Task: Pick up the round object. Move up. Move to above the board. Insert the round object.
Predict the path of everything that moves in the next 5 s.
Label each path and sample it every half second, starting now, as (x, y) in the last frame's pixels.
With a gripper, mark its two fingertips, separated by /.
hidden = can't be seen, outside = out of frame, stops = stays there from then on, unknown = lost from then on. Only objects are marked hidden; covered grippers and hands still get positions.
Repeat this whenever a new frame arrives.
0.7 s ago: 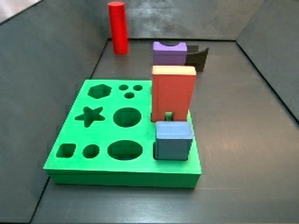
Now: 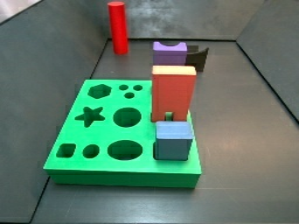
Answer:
red cylinder: (119, 28) (119, 28) (119, 28) (119, 28) (118, 28) (118, 28) (117, 27) (116, 22) (115, 13) (114, 8) (115, 5)
gripper: outside outside (133, 7)/(106, 7) (133, 19)/(107, 18) (132, 20)/(107, 19) (124, 20)/(113, 19) (124, 20)/(112, 20) (123, 13)/(111, 12) outside outside outside

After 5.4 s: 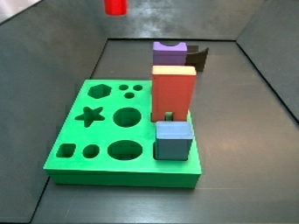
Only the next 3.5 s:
red cylinder: (115, 4) (121, 5) (127, 6) (131, 11) (127, 30) (125, 48) (123, 65) (121, 76)
gripper: outside outside outside outside outside (139, 37)/(114, 35) (128, 62)/(105, 59) (141, 73)/(118, 69)

